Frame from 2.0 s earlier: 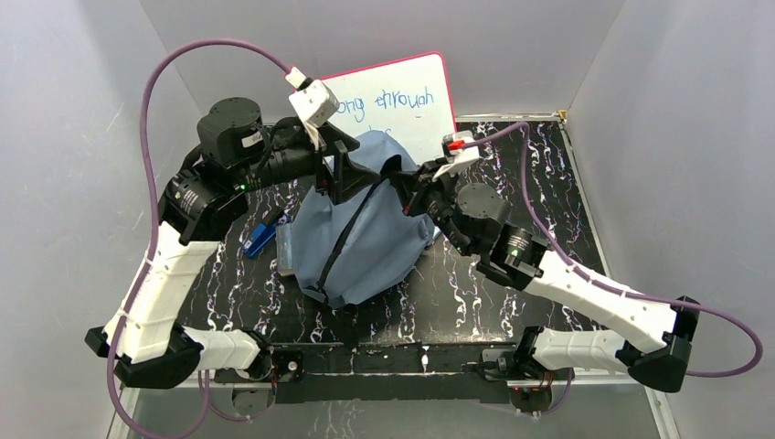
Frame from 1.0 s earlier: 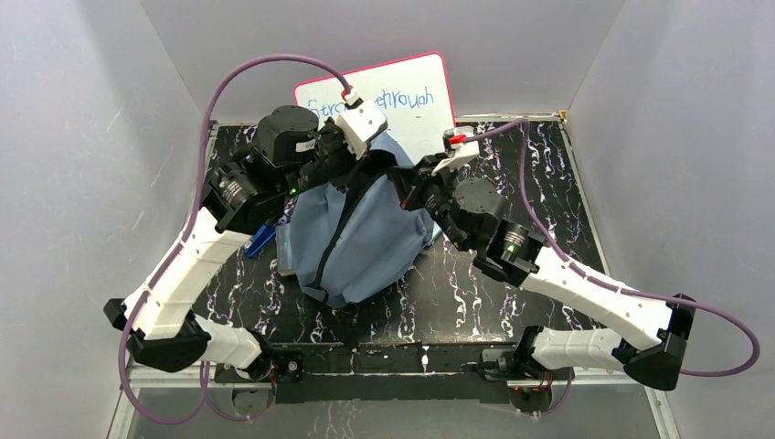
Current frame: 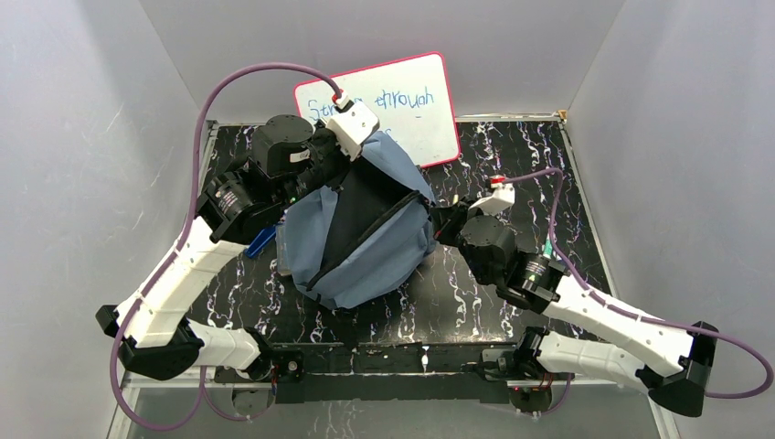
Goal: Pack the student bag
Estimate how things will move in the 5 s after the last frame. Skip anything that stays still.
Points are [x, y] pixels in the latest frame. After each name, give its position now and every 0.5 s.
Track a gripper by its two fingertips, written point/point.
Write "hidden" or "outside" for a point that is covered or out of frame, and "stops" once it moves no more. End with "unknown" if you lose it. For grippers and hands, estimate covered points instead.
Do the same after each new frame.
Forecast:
blue fabric backpack: [358, 223] [358, 225] [357, 222] [354, 209] [336, 169] [323, 154] [311, 136] [301, 159] [293, 195] [277, 187] [260, 178]
robot's left gripper: [355, 149]/[357, 151] [356, 150]/[358, 153] [357, 152]/[359, 155] [347, 137]/[349, 139] [311, 72]/[314, 74] [285, 29]/[289, 31] [252, 26]/[257, 26] [194, 45]/[199, 46] [245, 77]/[248, 78] [205, 56]/[209, 57] [209, 62]/[212, 64]
robot's right gripper: [434, 208]/[434, 208] [438, 231]/[438, 231] [443, 236]/[444, 237] [455, 209]/[477, 215] [452, 216]/[477, 223] [451, 222]/[475, 228] [445, 226]/[469, 232] [435, 231]/[459, 236] [435, 231]/[459, 236] [433, 236]/[457, 241] [427, 243]/[450, 247]

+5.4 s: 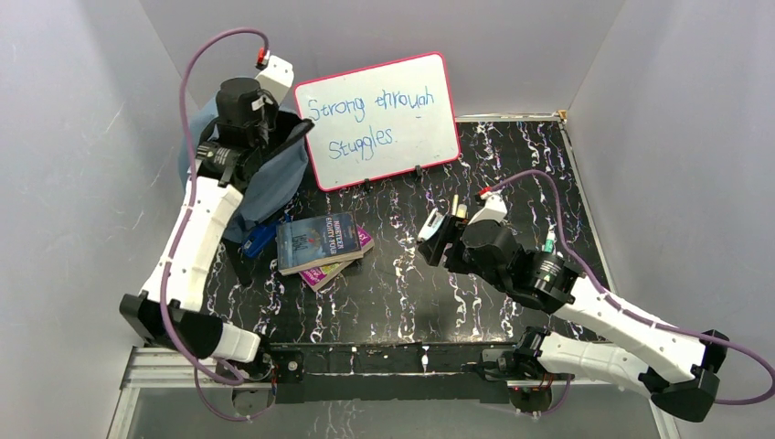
blue fabric backpack: [246, 170] [262, 177] [267, 182] [267, 183] [267, 185] [266, 190] [272, 200] [274, 198] [274, 195] [273, 192] [277, 183]
robot's left gripper: [244, 109]/[247, 110] [269, 131]/[272, 132] [281, 149]/[284, 149] [280, 150]/[283, 150] [265, 153]/[283, 159] [247, 157]/[275, 170] [238, 156]/[277, 177] [250, 188]/[287, 213] [244, 183]/[284, 204] [253, 179]/[274, 190] [260, 177]/[263, 178]
robot's right gripper: [421, 246]/[445, 250] [390, 231]/[417, 238] [340, 212]/[364, 228] [315, 189]/[337, 208] [317, 201]/[318, 201] [313, 196]/[313, 196] [313, 193]/[313, 193] [309, 183]/[309, 184] [303, 180]/[304, 180] [307, 185]/[308, 185] [320, 180]/[331, 183]

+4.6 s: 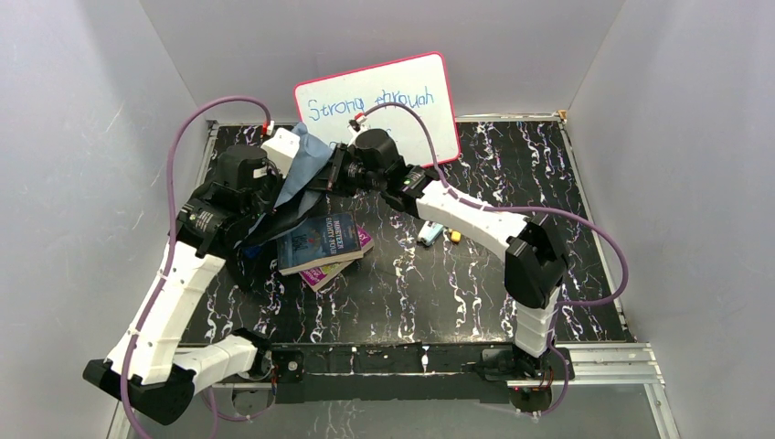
blue fabric backpack: [272, 192] [278, 180] [285, 167] [274, 118] [246, 115] [218, 119] [218, 126] [218, 133] [219, 139] [219, 144] [228, 153]
dark blue Nineteen Eighty-Four book: [318, 243] [318, 243] [318, 243] [318, 243] [318, 243] [319, 243] [322, 243] [325, 243] [328, 242] [332, 240] [366, 239]
purple paperback book: [333, 256] [333, 256] [333, 256] [333, 256] [333, 256] [333, 256] [333, 256] [333, 256] [334, 256] [335, 256] [367, 258]
robot's left gripper: [260, 183]/[269, 187] [262, 172]/[265, 173] [242, 128]/[245, 128] [205, 57]/[209, 57] [145, 34]/[149, 33] [117, 46]/[122, 44] [124, 50]/[128, 48] [125, 54]/[129, 52] [131, 55]/[135, 53] [125, 57]/[129, 55] [130, 63]/[135, 61]
robot's right gripper: [308, 185]/[308, 185] [333, 179]/[349, 181] [383, 226]/[404, 227] [375, 244]/[396, 241] [298, 243]/[317, 223] [272, 241]/[288, 215] [277, 252]/[290, 226] [299, 264]/[306, 236] [292, 265]/[297, 236] [288, 267]/[291, 237] [313, 259]/[319, 234]

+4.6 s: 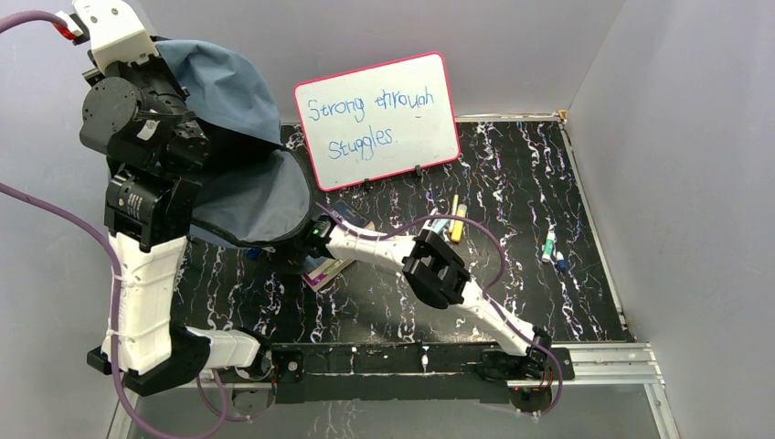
blue fabric backpack: [219, 146] [231, 156] [243, 166] [280, 169] [331, 165] [347, 177] [330, 204] [306, 229] [294, 232] [294, 232] [306, 224]
dark blue Nineteen Eighty-Four book: [333, 240] [378, 238] [422, 237] [431, 240] stops
purple paperback book: [335, 256] [378, 259] [421, 262] [435, 264] stops
small light blue stapler: [432, 228] [445, 226] [458, 223] [472, 221] hidden hidden [472, 221] [472, 221] [472, 221] hidden [472, 221]
yellow-orange highlighter: [458, 223] [471, 222] [484, 221] [495, 218] [495, 218] hidden [495, 218] [495, 218] [495, 218] hidden hidden
pastel yellow and blue pen: [453, 213] [460, 212] [467, 210] [472, 207] [472, 207] hidden hidden hidden [472, 207] hidden hidden
robot's left gripper: [124, 58]/[129, 56] [136, 66]/[140, 64] [173, 74]/[177, 73] [223, 61]/[227, 60] [296, 84]/[299, 83] [303, 133]/[305, 132] [311, 177]/[313, 176] [257, 218]/[259, 216] [256, 220]/[258, 218] [261, 218]/[263, 216] [264, 216]/[266, 214]
robot's right gripper: [291, 267]/[293, 237] [328, 254]/[336, 230] [372, 263]/[382, 238] [365, 257]/[382, 230] [366, 227]/[392, 205] [371, 191]/[404, 175] [362, 156]/[391, 144] [380, 195]/[408, 188] [373, 175]/[393, 184] [314, 184]/[340, 190] [333, 187]/[333, 187]

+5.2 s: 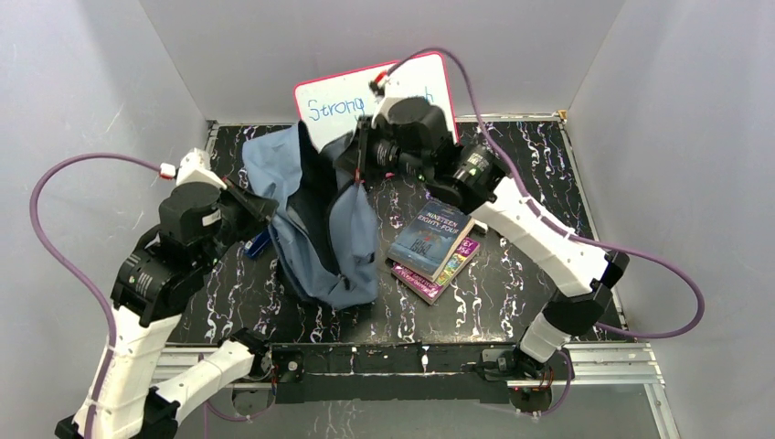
blue fabric backpack: [314, 218] [308, 245] [306, 267] [308, 271] [306, 274] [305, 275] [305, 275] [291, 263] [309, 247] [317, 243] [315, 245]
robot's left gripper: [275, 202]/[277, 200] [275, 233]/[277, 231] [231, 296]/[246, 273] [224, 274]/[248, 247] [283, 270]/[308, 247] [302, 286]/[321, 261] [318, 260]/[319, 258] [293, 238]/[294, 237] [319, 213]/[321, 211] [323, 216]/[329, 210] [310, 240]/[318, 233]
robot's right gripper: [336, 161]/[336, 161] [328, 147]/[328, 147] [338, 223]/[338, 223] [336, 220]/[336, 220] [341, 236]/[341, 236] [339, 232]/[339, 232] [340, 233]/[340, 233] [321, 210]/[321, 210] [340, 187]/[340, 187] [353, 194]/[362, 188] [354, 207]/[371, 197]

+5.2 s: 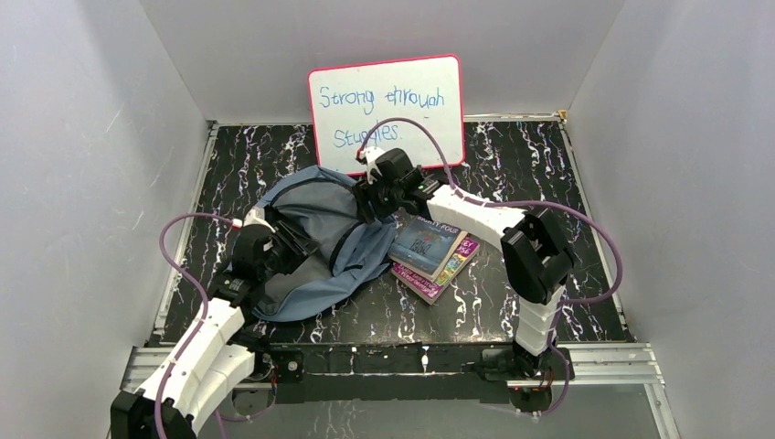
dark blue Nineteen Eighty-Four book: [431, 240] [431, 240] [431, 240] [431, 240] [431, 240] [431, 240] [429, 240] [427, 239] [425, 231] [423, 221] [415, 235]
robot's left gripper: [309, 251]/[317, 243] [310, 256]/[318, 248] [297, 246]/[307, 237] [287, 242]/[307, 233] [323, 253]/[347, 252] [326, 251]/[351, 249] [325, 250]/[350, 248] [326, 251]/[350, 248] [324, 254]/[348, 250] [330, 230]/[357, 236] [345, 210]/[363, 240]
robot's right gripper: [359, 216]/[376, 206] [345, 203]/[366, 189] [392, 213]/[421, 208] [456, 211]/[487, 221] [462, 210]/[486, 225] [459, 222]/[481, 238] [454, 221]/[474, 236] [455, 219]/[463, 224] [456, 214]/[457, 215] [440, 197]/[442, 195] [431, 220]/[432, 217]

